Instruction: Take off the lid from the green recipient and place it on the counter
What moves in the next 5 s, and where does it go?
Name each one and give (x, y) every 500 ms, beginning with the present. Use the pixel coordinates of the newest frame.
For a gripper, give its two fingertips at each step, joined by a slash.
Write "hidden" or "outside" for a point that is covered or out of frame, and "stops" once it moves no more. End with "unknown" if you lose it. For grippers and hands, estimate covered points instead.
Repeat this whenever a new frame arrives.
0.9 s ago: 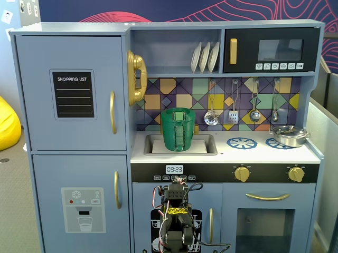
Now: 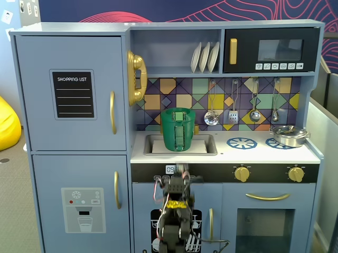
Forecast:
green lid: (178, 114) (178, 114) (178, 114) (178, 114) (178, 113) (177, 108) (238, 112) (250, 141) (241, 146) (240, 150) (240, 150)
robot gripper: (185, 187)/(178, 187) (187, 144)/(175, 144) (188, 117)/(173, 117) (187, 116)/(173, 116) (184, 115)/(174, 116) (183, 112)/(173, 112) (236, 114)/(227, 116) (248, 139)/(238, 141) (240, 144)/(231, 144) (240, 151)/(228, 149) (223, 142)/(212, 141)

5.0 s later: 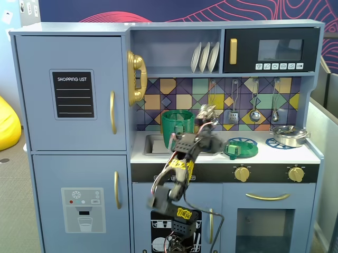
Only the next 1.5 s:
robot gripper: (223, 142)/(212, 141) (196, 186)/(190, 184) (188, 194)/(182, 194) (182, 200)/(177, 200)

